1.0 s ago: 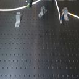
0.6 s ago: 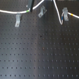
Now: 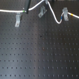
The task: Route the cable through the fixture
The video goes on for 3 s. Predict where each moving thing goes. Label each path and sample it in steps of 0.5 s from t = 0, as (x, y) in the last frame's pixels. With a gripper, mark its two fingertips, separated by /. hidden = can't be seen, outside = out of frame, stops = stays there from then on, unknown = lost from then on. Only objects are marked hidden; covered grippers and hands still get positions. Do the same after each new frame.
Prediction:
white cable with colored bands: (43, 9) (41, 9) (40, 8) stops
robot gripper: (47, 4)/(47, 3) (42, 3)/(43, 2) (42, 3)/(42, 2) (40, 3)/(41, 2) (40, 4)/(41, 3) (40, 6)/(41, 4) (40, 6)/(41, 5)

